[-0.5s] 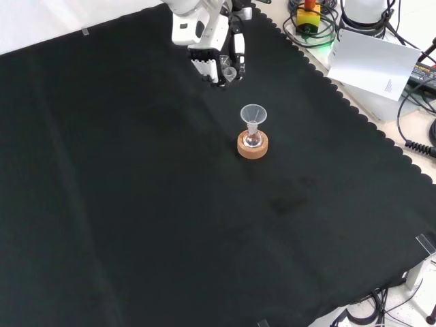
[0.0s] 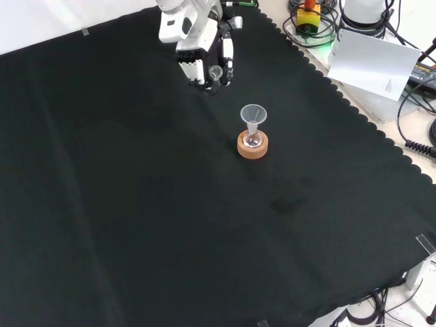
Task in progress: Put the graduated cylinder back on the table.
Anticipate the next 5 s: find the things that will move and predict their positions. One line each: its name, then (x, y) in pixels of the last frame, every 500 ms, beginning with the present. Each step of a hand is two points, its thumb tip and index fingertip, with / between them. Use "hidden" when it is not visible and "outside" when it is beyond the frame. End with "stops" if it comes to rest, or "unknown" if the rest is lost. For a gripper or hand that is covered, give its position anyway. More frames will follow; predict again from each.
clear graduated cylinder: (213, 78) (197, 90) (181, 103) (175, 112) (173, 122) (170, 129) (170, 133) (170, 136) (169, 137) (166, 137) (161, 138)
white five-fingered robot hand: (225, 84)/(211, 91) (206, 99)/(194, 103) (187, 114)/(177, 114) (182, 123)/(171, 125) (180, 131)/(168, 134) (178, 135)/(165, 140) (178, 138)/(164, 142) (180, 141)/(165, 145) (179, 142)/(165, 146) (179, 138)/(153, 144) (177, 133)/(134, 136)

